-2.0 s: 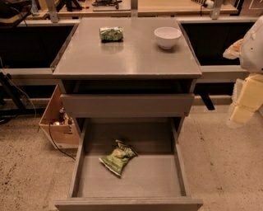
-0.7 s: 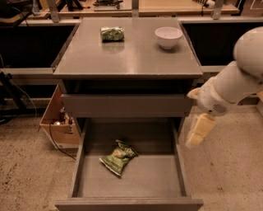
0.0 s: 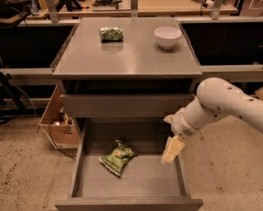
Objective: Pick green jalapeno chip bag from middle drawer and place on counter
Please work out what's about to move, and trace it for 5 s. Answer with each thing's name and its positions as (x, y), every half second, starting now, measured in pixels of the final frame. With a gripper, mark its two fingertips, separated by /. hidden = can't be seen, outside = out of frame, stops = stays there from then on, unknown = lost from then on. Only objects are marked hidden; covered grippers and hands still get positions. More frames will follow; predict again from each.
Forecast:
robot gripper with yellow fingers: (164, 163)/(164, 120) (156, 164)/(157, 123) (148, 166)/(150, 127) (134, 165)/(137, 132) (125, 166)/(129, 136) (119, 165)/(122, 139) (114, 164)/(116, 143) (115, 158)/(115, 150) (116, 154)/(116, 152) (118, 157)/(117, 155) (118, 158)/(117, 155)

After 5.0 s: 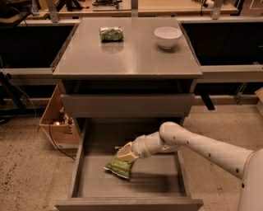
green jalapeno chip bag: (120, 162) (120, 162) (120, 162) (120, 162) (120, 162) (121, 162) (121, 160) (119, 158) (118, 150) (118, 135) (122, 120)
robot gripper with yellow fingers: (118, 158)/(117, 155) (118, 159)/(118, 153) (116, 163)/(118, 146) (120, 169)/(124, 139) (120, 169)/(125, 142) (121, 167)/(126, 145) (121, 159)/(124, 150) (121, 156)/(122, 150) (120, 149)/(121, 143) (125, 133)/(126, 126) (130, 118)/(131, 110)

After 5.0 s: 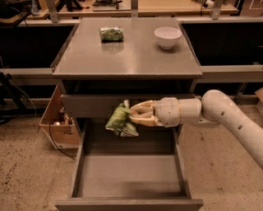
green jalapeno chip bag: (122, 120) (124, 90) (124, 66) (119, 47) (113, 41) (108, 42) (104, 47) (104, 50) (106, 51) stops
robot gripper with yellow fingers: (130, 118)/(131, 110) (132, 89)/(133, 80) (131, 64)/(133, 55) (126, 45)/(128, 36) (118, 39)/(120, 32) (112, 40)/(114, 33) (107, 44)/(108, 38) (107, 52)/(111, 37) (106, 66)/(114, 29) (119, 70)/(128, 22) (131, 70)/(143, 16)

